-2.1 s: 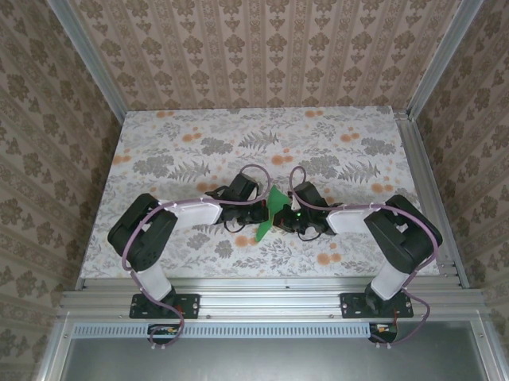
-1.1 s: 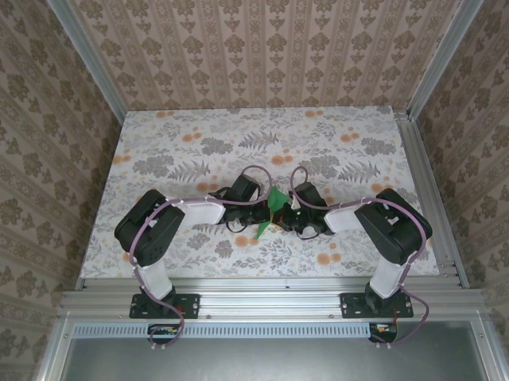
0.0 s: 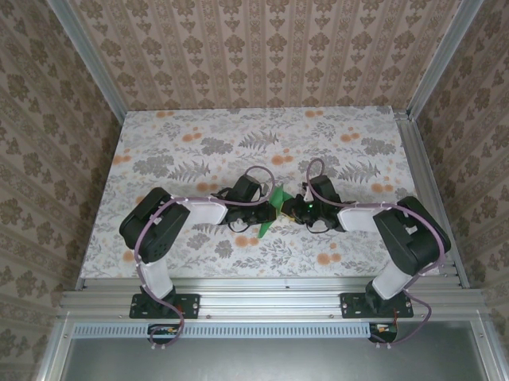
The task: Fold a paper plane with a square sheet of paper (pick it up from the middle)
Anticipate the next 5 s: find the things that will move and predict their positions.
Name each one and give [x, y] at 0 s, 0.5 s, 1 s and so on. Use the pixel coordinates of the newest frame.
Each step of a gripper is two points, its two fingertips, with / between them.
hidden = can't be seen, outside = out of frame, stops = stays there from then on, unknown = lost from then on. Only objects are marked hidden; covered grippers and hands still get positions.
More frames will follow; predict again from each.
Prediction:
robot's left gripper: [271, 217]/[275, 217] [271, 217]/[275, 217] [271, 217]/[275, 217] [261, 221]/[268, 223] [258, 231]/[264, 233] [258, 234]/[260, 235] [256, 233]/[257, 234] [255, 233]/[258, 235] [255, 233]/[260, 237] [257, 217]/[263, 219] [263, 224]/[264, 225]

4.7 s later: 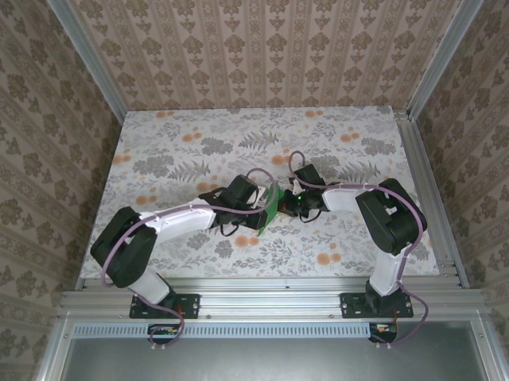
robot's left gripper: [261, 219]/[264, 220] [262, 226]/[264, 227] [263, 227]/[264, 228] [264, 227]/[265, 227] [266, 226]/[266, 226] [266, 226]/[267, 226] [265, 226]/[266, 226] [264, 225]/[264, 225] [263, 225]/[263, 225] [260, 229]/[260, 229] [260, 230]/[260, 230]
robot's right gripper: [278, 211]/[278, 211] [278, 211]/[278, 211] [278, 211]/[278, 211] [278, 208]/[282, 210] [273, 214]/[273, 214] [265, 210]/[265, 211] [268, 207]/[268, 207] [268, 202]/[269, 202] [270, 195]/[270, 195] [279, 177]/[280, 178] [279, 188]/[279, 188]

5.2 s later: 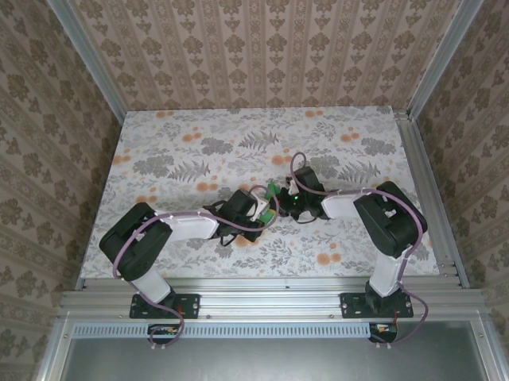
robot's left gripper: [260, 230]/[260, 230] [260, 230]/[260, 230] [257, 229]/[257, 229] [258, 229]/[258, 230] [257, 231]/[257, 231] [258, 231]/[258, 232] [258, 232]/[258, 232] [255, 231]/[255, 231] [253, 232]/[253, 232] [252, 236]/[253, 236] [248, 238]/[251, 240]
robot's right gripper: [267, 207]/[268, 207] [263, 208]/[263, 209] [258, 207]/[259, 207] [264, 199]/[264, 200] [262, 194]/[262, 194] [257, 204]/[257, 205] [256, 197]/[257, 198] [256, 190]/[256, 190] [257, 184]/[257, 185] [266, 174]/[266, 174] [270, 175]/[272, 176]

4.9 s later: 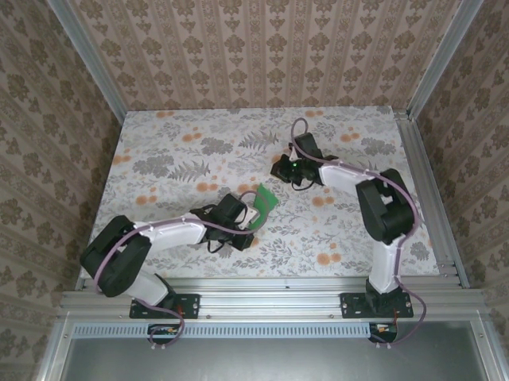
green paper plane: [262, 206] [256, 214] [257, 211] [257, 208] [258, 206] [258, 206] [258, 206] [258, 207] [258, 208] [258, 207] [258, 204]
robot's left gripper: [248, 240]/[250, 241] [246, 228]/[248, 229] [244, 233]/[245, 234] [249, 237]/[249, 237] [245, 242]/[245, 242] [245, 242]/[245, 242] [248, 241]/[248, 241] [249, 221]/[255, 222] [245, 224]/[251, 226] [246, 224]/[246, 224] [246, 217]/[246, 217]
robot's right gripper: [271, 173]/[272, 174] [252, 203]/[254, 204] [250, 217]/[251, 217] [257, 225]/[258, 225] [257, 224]/[257, 224] [256, 223]/[256, 224] [255, 222]/[258, 223] [263, 207]/[270, 211] [269, 213]/[276, 218] [264, 214]/[272, 219] [253, 217]/[261, 223]

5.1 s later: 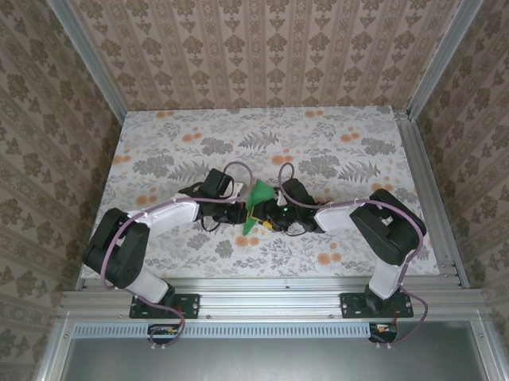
green paper plane: [258, 202] [257, 203] [255, 204] [256, 205] [262, 209] [269, 213] [274, 216] [273, 216] stops
robot's left gripper: [245, 218]/[245, 218] [245, 220]/[245, 220] [243, 219]/[243, 219] [239, 217]/[243, 217] [235, 217]/[241, 217] [235, 219]/[242, 219] [237, 218]/[246, 218] [237, 219]/[247, 219] [235, 212]/[249, 213] [212, 185]/[236, 193] [172, 176]/[199, 179]
robot's right gripper: [251, 216]/[259, 222] [248, 216]/[254, 221] [248, 218]/[250, 221] [249, 219]/[250, 219] [273, 218]/[275, 218] [280, 227]/[283, 227] [278, 227]/[282, 226] [278, 226]/[279, 226] [273, 224]/[282, 222] [289, 198]/[308, 194] [332, 183]/[359, 184]

